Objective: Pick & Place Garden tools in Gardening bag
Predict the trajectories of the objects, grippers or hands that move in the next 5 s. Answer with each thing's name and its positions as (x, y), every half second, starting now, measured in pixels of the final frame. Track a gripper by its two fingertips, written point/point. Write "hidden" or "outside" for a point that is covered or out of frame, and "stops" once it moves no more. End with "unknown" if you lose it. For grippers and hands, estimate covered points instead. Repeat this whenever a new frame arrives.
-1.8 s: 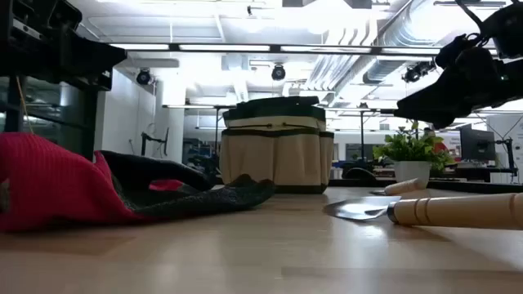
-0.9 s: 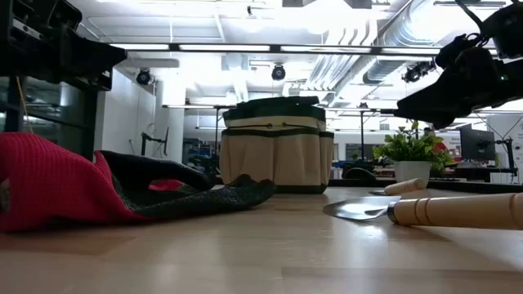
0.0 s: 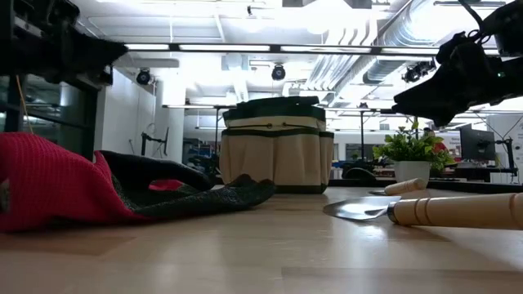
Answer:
robot's left gripper: (127, 41)/(127, 41) (127, 33)/(127, 33) (128, 52)/(128, 52) (127, 57)/(127, 57) stops
robot's right gripper: (393, 116)/(392, 122) (392, 113)/(392, 126) (391, 106)/(395, 120) (390, 111)/(399, 128) (382, 104)/(389, 112) (392, 124)/(400, 129) (400, 155)/(410, 159) (386, 179)/(407, 184) (381, 203)/(404, 206) (383, 211)/(406, 213) (391, 213)/(406, 213)

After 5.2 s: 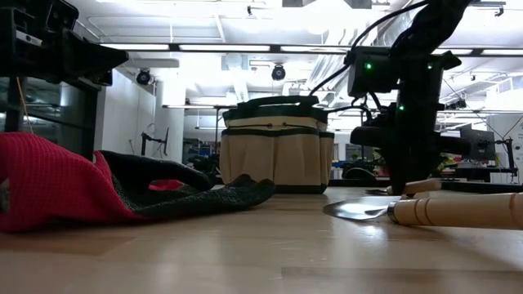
narrow wooden-handled trowel: (405, 189) (428, 182) (421, 163) (395, 135) (369, 107) (348, 89) (331, 77) (313, 71) (295, 72) (289, 69) (297, 75)
robot's right gripper: (396, 214)/(406, 214) (415, 213)/(422, 213) (443, 189)/(449, 189) (414, 155)/(419, 157) (365, 124)/(367, 126) (341, 100)/(343, 102) (330, 79)/(332, 80) (313, 89)/(314, 87) (306, 89)/(306, 84) (292, 84)/(292, 81) (301, 93)/(302, 94)

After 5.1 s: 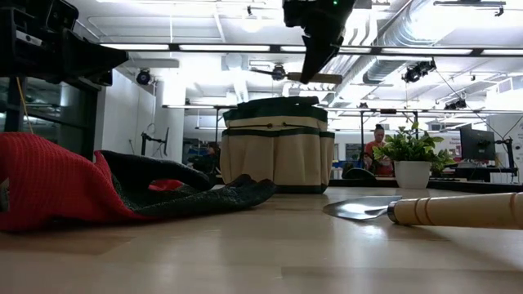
narrow wooden-handled trowel: (298, 77) (295, 91) (291, 100) hidden hidden hidden hidden hidden hidden hidden hidden
robot's right gripper: (302, 95)/(303, 95) (302, 108)/(302, 108) (298, 116)/(298, 116) (287, 126)/(287, 126) (285, 129)/(286, 129) (285, 129)/(284, 129) (286, 131)/(286, 131) (286, 144)/(286, 144) (288, 158)/(288, 157) (284, 162)/(284, 162) (283, 161)/(284, 161)

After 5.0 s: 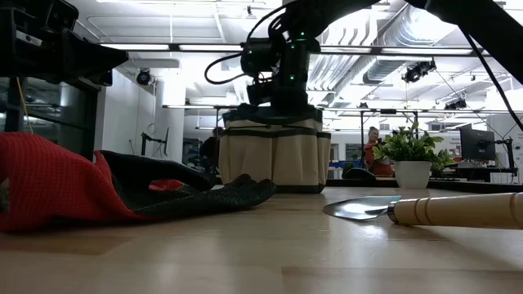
beige and green gardening bag: (274, 149) (281, 144) (284, 145) stops
robot's right gripper: (283, 161)/(284, 161) (284, 150)/(285, 151) (283, 148)/(284, 148) (277, 147)/(283, 148) (271, 145)/(282, 147) (272, 122)/(283, 126) (288, 94)/(298, 102) (331, 86)/(338, 94) (344, 74)/(351, 82) (361, 56)/(371, 66) (380, 48)/(394, 61)

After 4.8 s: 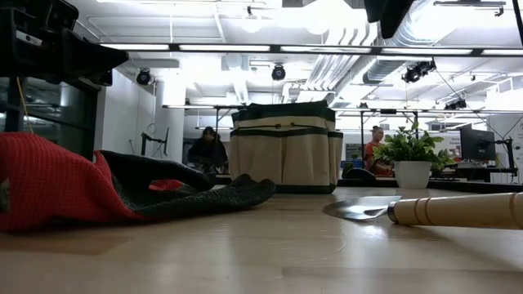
robot's right gripper: (375, 46)/(387, 58) (386, 66)/(400, 76) (359, 91)/(379, 99) (390, 123)/(411, 126) (388, 132)/(420, 140) (390, 179)/(427, 191) (383, 212)/(421, 232) (409, 217)/(434, 238) outside/(492, 224) (481, 234)/(491, 250) (494, 252)/(481, 261)

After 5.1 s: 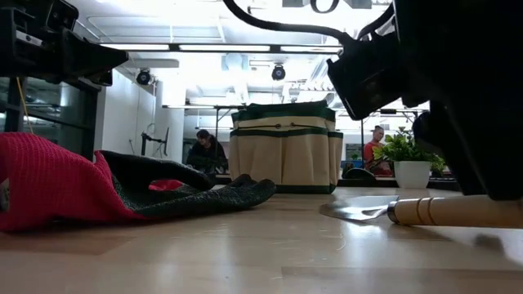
wide wooden-handled trowel: (434, 211) (431, 211) (425, 211) (413, 203) (394, 167) (368, 139) (342, 114) (329, 94) (302, 83) (289, 97) hidden
robot's right gripper: (491, 252)/(478, 261) (490, 269)/(478, 273) (503, 274)/(496, 275) (494, 270)/(488, 271) (435, 209)/(434, 209) (379, 191)/(380, 189) (375, 153)/(373, 155) (360, 127)/(359, 128) (320, 104)/(320, 102) (310, 127)/(309, 124) (308, 127)/(306, 123)

